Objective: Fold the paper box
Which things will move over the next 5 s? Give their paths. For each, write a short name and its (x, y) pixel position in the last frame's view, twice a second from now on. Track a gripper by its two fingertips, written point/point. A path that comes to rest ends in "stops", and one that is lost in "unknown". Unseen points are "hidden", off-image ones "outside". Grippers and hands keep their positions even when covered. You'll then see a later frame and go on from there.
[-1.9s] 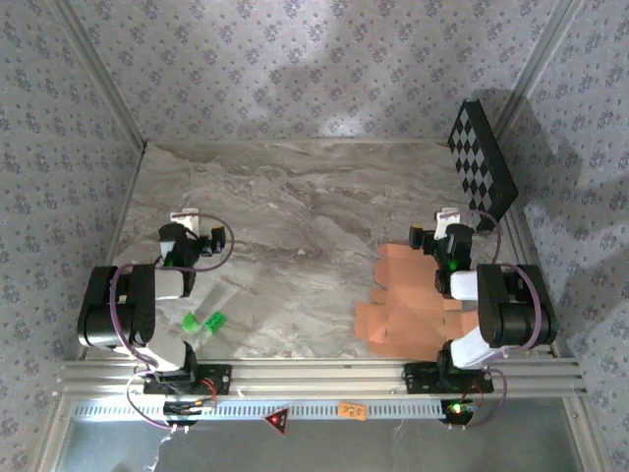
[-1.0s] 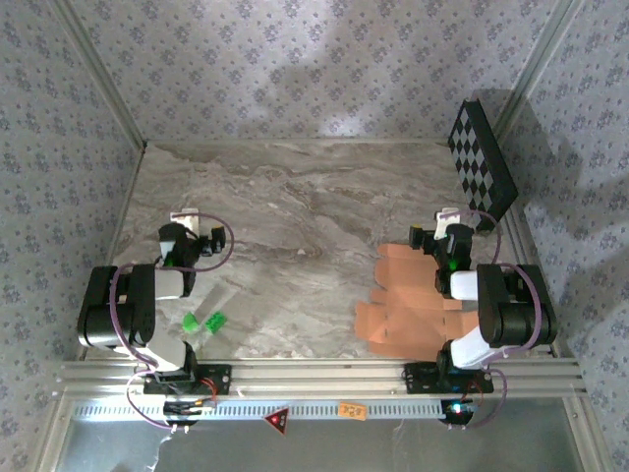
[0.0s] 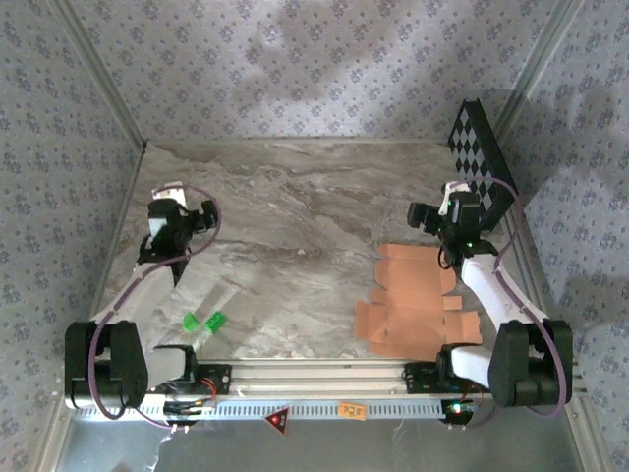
orange paper box: (416, 306) (416, 306) (416, 306) (409, 303) (381, 286) (351, 270) (326, 259) (326, 259) (320, 264) (310, 274) (297, 280)
robot's left gripper: (173, 209)/(208, 202) (216, 236)/(244, 223) (248, 250)/(276, 241) (253, 250)/(281, 241) (252, 249)/(281, 239) (252, 250)/(279, 241) (278, 256)/(292, 252) (300, 278)/(311, 276) (300, 287)/(310, 284) (279, 267)/(288, 264) (296, 237)/(303, 235)
robot's right gripper: (416, 208)/(450, 213) (394, 256)/(424, 268) (380, 289)/(410, 301) (372, 295)/(400, 307) (347, 282)/(374, 291) (298, 257)/(323, 264) (311, 224)/(331, 230) (309, 216)/(323, 220) (320, 221)/(334, 224) (341, 245)/(357, 249) (320, 291)/(336, 292)

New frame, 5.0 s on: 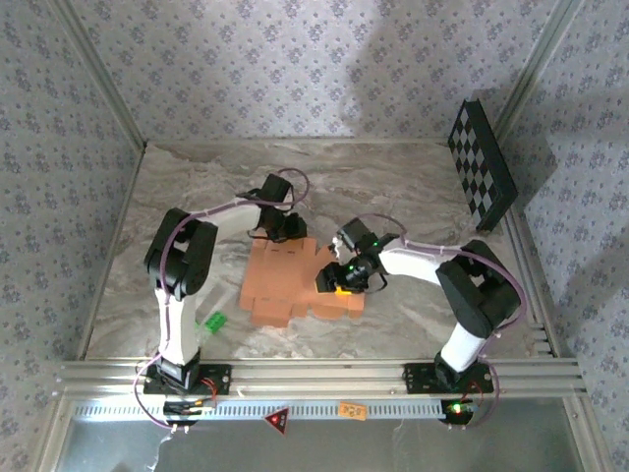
orange paper box: (297, 280) (300, 279) (303, 278) (309, 275) (314, 274) (317, 273) stops
robot's left gripper: (295, 237)/(303, 235) (282, 226)/(292, 223) (265, 292)/(272, 290) (268, 276)/(275, 274) (301, 243)/(308, 242) (292, 234)/(303, 232) (278, 250)/(287, 248) (275, 255)/(282, 253) (267, 246)/(279, 243) (267, 266)/(285, 260) (272, 271)/(288, 264)
robot's right gripper: (320, 290)/(336, 291) (316, 263)/(333, 264) (330, 263)/(344, 264) (340, 286)/(354, 287) (323, 309)/(338, 309) (337, 258)/(352, 262) (334, 249)/(347, 253) (335, 242)/(348, 246) (330, 236)/(344, 241) (313, 259)/(326, 262) (316, 267)/(329, 271)

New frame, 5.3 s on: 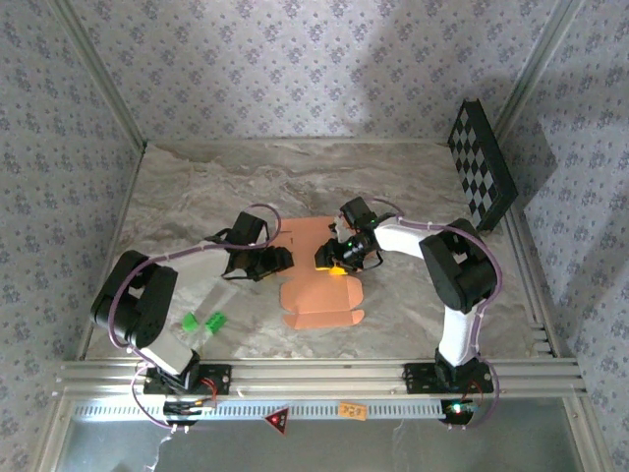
robot's left gripper: (274, 271)/(290, 265) (281, 269)/(293, 264) (291, 265)/(300, 262) (298, 267)/(308, 263) (301, 268)/(307, 266) (300, 263)/(306, 261) (278, 215)/(286, 211) (278, 215)/(290, 210) (279, 220)/(293, 214) (283, 219)/(293, 213) (290, 218)/(301, 212)
robot's right gripper: (317, 268)/(329, 271) (317, 268)/(329, 272) (317, 269)/(329, 272) (317, 269)/(329, 272) (318, 269)/(329, 272) (320, 268)/(331, 271) (315, 214)/(325, 217) (317, 221)/(325, 225) stops

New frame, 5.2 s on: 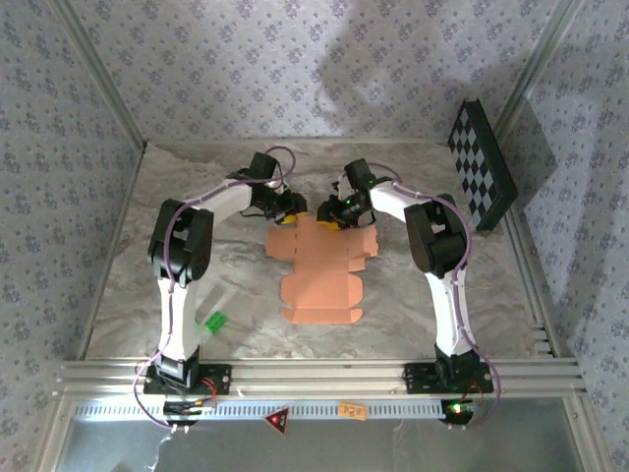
robot's left gripper: (296, 218)/(306, 213) (304, 220)/(308, 217) (304, 223)/(312, 219) (302, 223)/(312, 219) (277, 206)/(291, 202) (254, 232)/(269, 229) (261, 235)/(270, 233) (267, 235)/(273, 234) (275, 229)/(276, 229) (296, 208)/(296, 209) (292, 215)/(292, 216)
robot's right gripper: (318, 222)/(325, 226) (321, 225)/(324, 226) (321, 225)/(324, 227) (321, 225)/(325, 227) (325, 209)/(330, 211) (331, 226)/(337, 228) (331, 226)/(337, 227) (332, 227)/(337, 229) (336, 219)/(342, 220) (351, 200)/(360, 196) (361, 225)/(371, 206)

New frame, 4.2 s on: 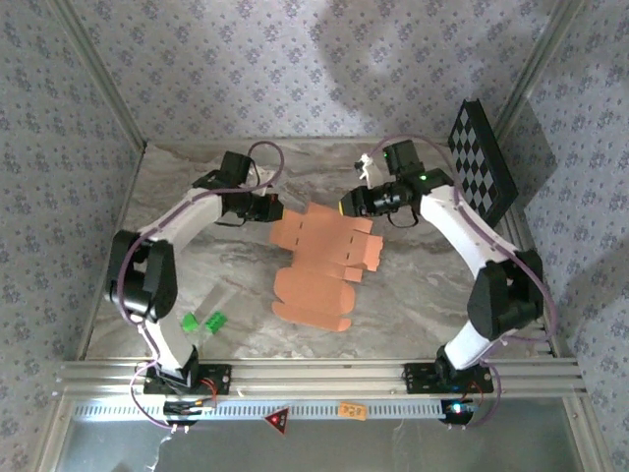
orange paper box: (321, 264) (321, 258) (325, 256) (339, 272) (341, 274) (344, 279) (339, 265) (330, 246) (326, 255) (337, 268) (339, 278)
robot's left gripper: (282, 215)/(283, 215) (296, 207)/(296, 207) (291, 227)/(291, 227) (291, 235)/(291, 236) (293, 242)/(293, 242) (296, 242)/(296, 242) (288, 222)/(292, 242) (259, 201)/(278, 215) (256, 234)/(272, 233) (261, 246)/(276, 244) (256, 238)/(271, 237)
robot's right gripper: (340, 210)/(348, 210) (357, 200)/(368, 192) (357, 239)/(365, 214) (357, 251)/(362, 217) (355, 258)/(357, 240) (355, 262)/(356, 257) (354, 256)/(354, 255) (350, 220)/(351, 220) (350, 232)/(351, 233) (355, 240)/(356, 240) (343, 248)/(343, 247)

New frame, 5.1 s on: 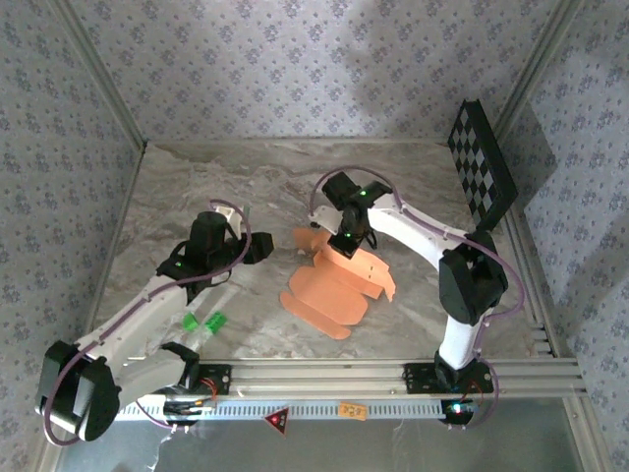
orange paper box: (339, 279) (340, 281) (340, 282) (340, 282) (341, 280) (342, 282) (341, 285) (339, 287) (343, 293) (343, 290) (335, 289)
robot's left gripper: (255, 239)/(271, 238) (263, 233)/(280, 236) (281, 229)/(297, 236) (292, 238)/(301, 243) (302, 244)/(304, 245) (309, 252)/(310, 253) (309, 257)/(311, 258) (309, 259)/(311, 261) (309, 266)/(312, 268) (300, 278)/(303, 280) (298, 266)/(300, 266)

